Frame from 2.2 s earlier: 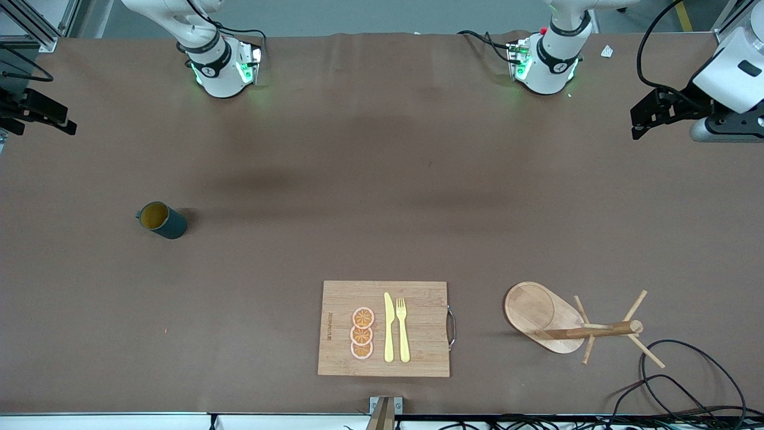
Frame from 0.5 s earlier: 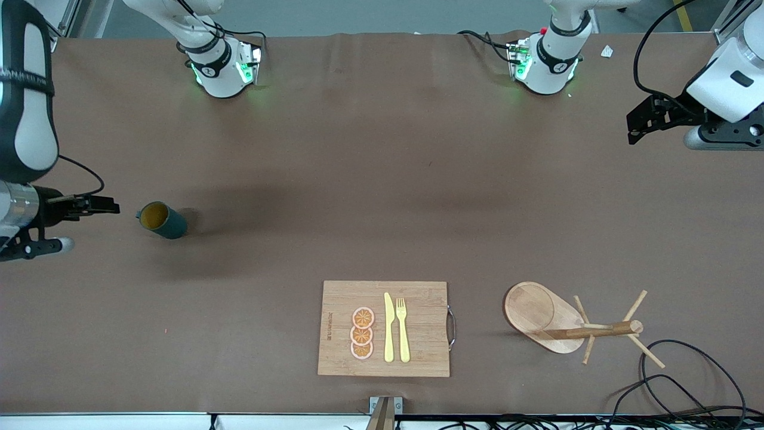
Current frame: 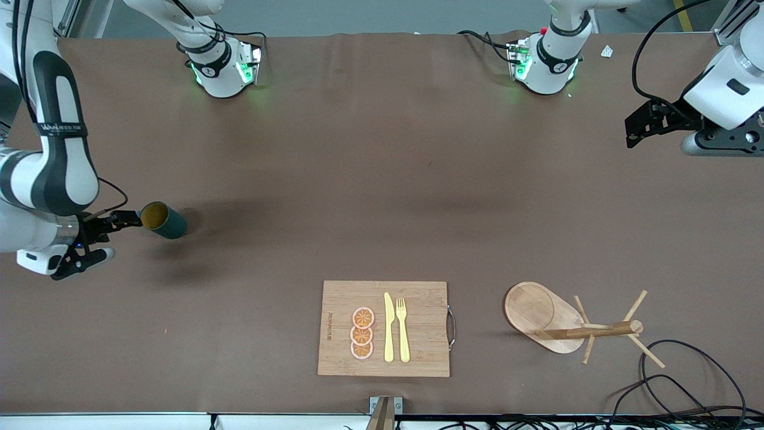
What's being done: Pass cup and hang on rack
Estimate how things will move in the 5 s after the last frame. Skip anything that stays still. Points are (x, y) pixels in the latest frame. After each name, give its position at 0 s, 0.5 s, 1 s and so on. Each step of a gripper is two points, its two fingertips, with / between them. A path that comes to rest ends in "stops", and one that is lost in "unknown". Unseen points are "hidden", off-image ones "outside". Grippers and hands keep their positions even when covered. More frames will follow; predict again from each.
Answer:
dark teal cup with yellow interior: (162, 220) (162, 220) (162, 220) (170, 219) (192, 215) (257, 204) (320, 192) (352, 191) (384, 190) (399, 191) (400, 192)
robot's left gripper: (630, 144)/(684, 145) (630, 146)/(683, 147) (627, 147)/(680, 148) (627, 148)/(680, 149) (628, 148)/(681, 149) (628, 148)/(681, 149) (628, 148)/(681, 149) (627, 148)/(681, 150) (629, 151)/(683, 152) (630, 152)/(683, 153) (622, 160)/(674, 162)
robot's right gripper: (107, 237)/(138, 223) (120, 239)/(147, 221) (141, 229)/(160, 214) (149, 227)/(150, 226) (172, 223)/(173, 222) (239, 208)/(241, 208) (312, 190)/(314, 190) (358, 180)/(359, 180) (378, 186)/(379, 186) (386, 187)/(388, 187) (382, 189)/(392, 190)

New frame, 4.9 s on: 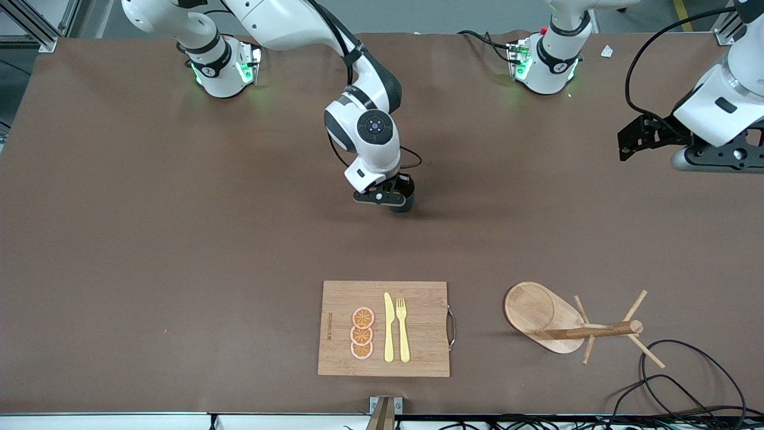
robot's left gripper: (623, 157)/(676, 159) (616, 162)/(669, 165) (610, 160)/(663, 164) (541, 145)/(592, 150) (427, 139)/(471, 133) (372, 139)/(407, 125) (365, 157)/(394, 140) (362, 165)/(388, 149) (365, 181)/(389, 166) (374, 189)/(393, 176) (378, 191)/(394, 181)
robot's right gripper: (385, 189)/(389, 189) (375, 187)/(403, 189) (334, 182)/(370, 182) (191, 208)/(232, 206) (93, 203)/(136, 203) (61, 204)/(105, 203) (40, 204)/(86, 205) (38, 204)/(84, 205) (39, 181)/(85, 181) (19, 152)/(68, 152) (16, 133)/(65, 132)

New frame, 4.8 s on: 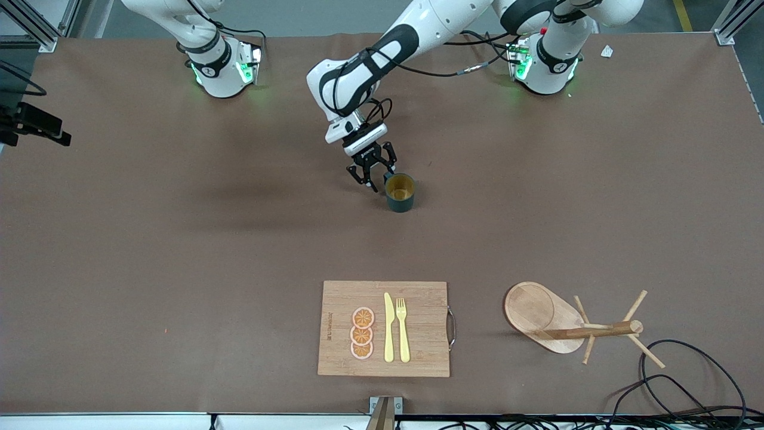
dark teal cup with yellow interior: (400, 192) (399, 195) (399, 196) (396, 201) (411, 213) (442, 224) (466, 236) (480, 242) (493, 251) (509, 270) (525, 289)
robot's left gripper: (377, 191)/(394, 179) (380, 191)/(393, 183) (383, 190)/(390, 186) (381, 194)/(386, 190) (390, 206)/(396, 202) (421, 211)/(429, 207) (445, 222)/(452, 217) (462, 224)/(469, 220) (479, 228)/(486, 224) (506, 253)/(509, 247) (524, 282)/(525, 274)
robot's right gripper: (18, 141)/(67, 141) (14, 125)/(64, 124) (20, 128)/(69, 127) stops

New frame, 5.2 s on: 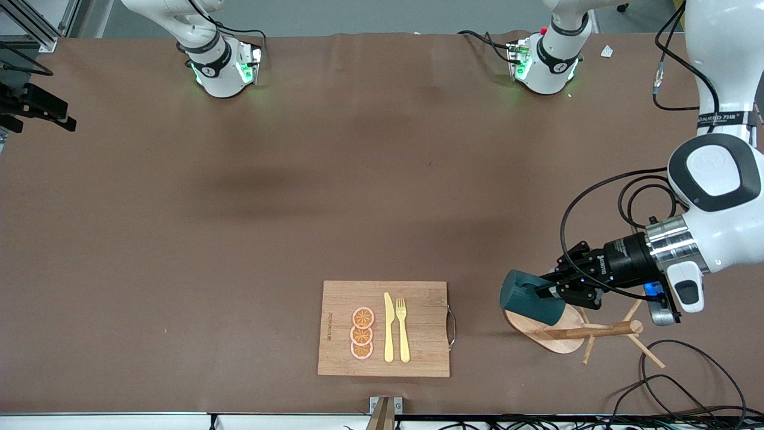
dark teal cup with yellow interior: (532, 297) (547, 306) (561, 315) (575, 324) (580, 327) stops
robot's left gripper: (538, 293)/(538, 285) (555, 310)/(553, 301) (572, 316)/(570, 308) (592, 323)/(588, 314) (598, 329)/(594, 320) (595, 329)/(591, 320) (600, 330)/(595, 321) (602, 331)/(597, 322) (601, 331)/(596, 322) (607, 339)/(594, 313) (620, 342)/(603, 304)

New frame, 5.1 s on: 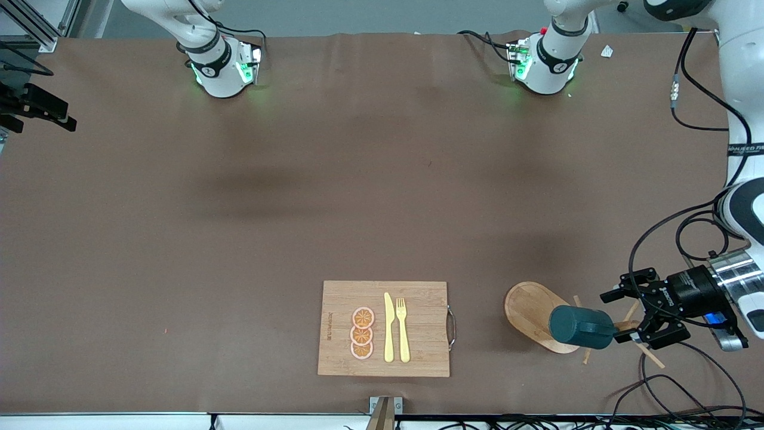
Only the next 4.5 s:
robot's left gripper: (617, 338)/(604, 301) (572, 308)/(587, 282) (579, 259)/(615, 242) (610, 223)/(660, 214) (613, 191)/(666, 184) (621, 149)/(674, 145) (619, 135)/(669, 130) (621, 131)/(670, 127) (628, 126)/(679, 125) (634, 125)/(686, 126)

